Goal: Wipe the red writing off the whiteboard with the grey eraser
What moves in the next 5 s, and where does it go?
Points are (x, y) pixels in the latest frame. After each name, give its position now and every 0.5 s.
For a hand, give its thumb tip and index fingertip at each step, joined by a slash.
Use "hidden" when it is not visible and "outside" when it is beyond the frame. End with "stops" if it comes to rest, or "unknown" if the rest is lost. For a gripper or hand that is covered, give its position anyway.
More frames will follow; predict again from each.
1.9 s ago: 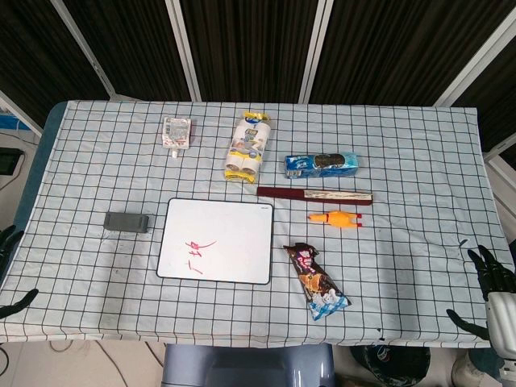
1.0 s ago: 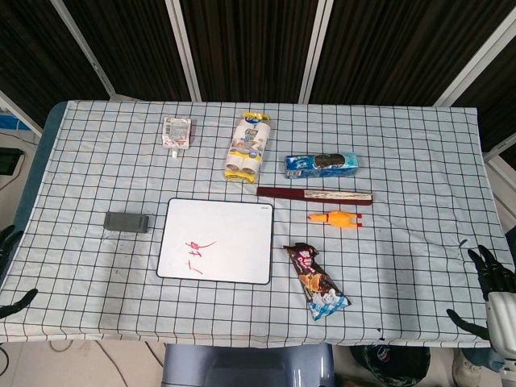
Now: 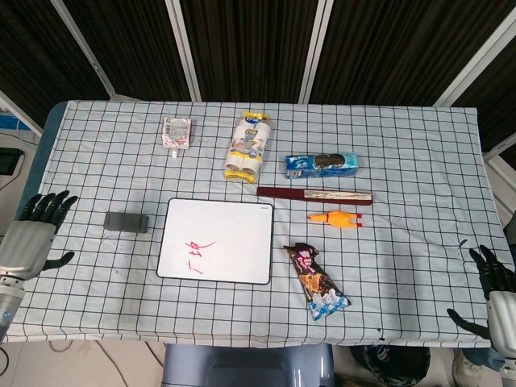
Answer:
grey eraser: (127, 223) (127, 223) (127, 223) (127, 223) (127, 223) (127, 223) (128, 222) (139, 215) (172, 218) (196, 231) (197, 239)
left robot hand: (73, 253)/(77, 198) (89, 232)/(102, 182) (102, 234)/(115, 198) (113, 233)/(125, 204) (117, 232)/(129, 208) (118, 232)/(130, 209) (119, 231)/(131, 209) (127, 225)/(141, 202) (160, 227)/(176, 204) (184, 240)/(203, 215) (186, 247)/(205, 224)

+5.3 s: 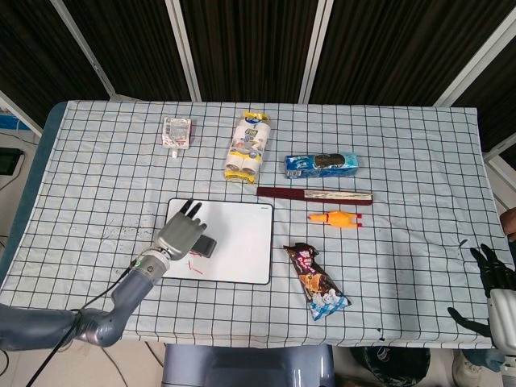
grey eraser: (195, 243) (189, 259) (192, 269) (198, 251) (197, 234) (177, 223) (144, 221) (117, 228) (114, 232) stops
left robot hand: (184, 251)/(204, 228) (178, 266)/(201, 244) (181, 276)/(204, 254) (188, 259)/(210, 237) (187, 243)/(208, 220) (168, 233)/(187, 208) (134, 232)/(152, 205) (106, 240)/(122, 212) (103, 245)/(120, 214) (101, 250)/(120, 208) (75, 253)/(86, 200)

